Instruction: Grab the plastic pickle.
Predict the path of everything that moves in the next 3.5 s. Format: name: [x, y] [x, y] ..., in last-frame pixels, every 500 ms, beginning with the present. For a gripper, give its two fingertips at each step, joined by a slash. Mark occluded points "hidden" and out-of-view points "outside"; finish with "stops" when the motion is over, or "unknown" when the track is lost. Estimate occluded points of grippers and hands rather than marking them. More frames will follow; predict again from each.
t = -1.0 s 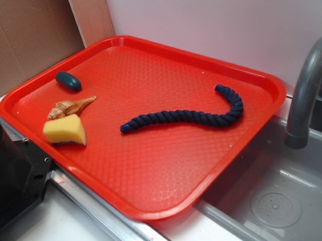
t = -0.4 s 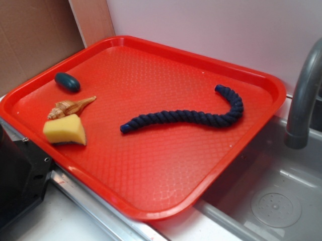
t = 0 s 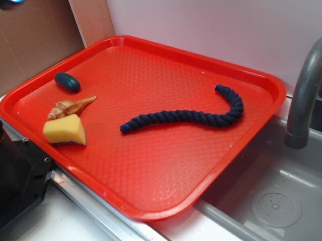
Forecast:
dark green plastic pickle: [67, 82] [67, 82] [67, 82] [67, 82] [67, 82] [67, 80] [62, 71] [62, 25]
robot's right gripper: outside outside outside [40, 31]/[75, 11] [60, 63]/[91, 46] [53, 81]/[84, 68] [53, 73]/[75, 64] [67, 10]/[93, 2]

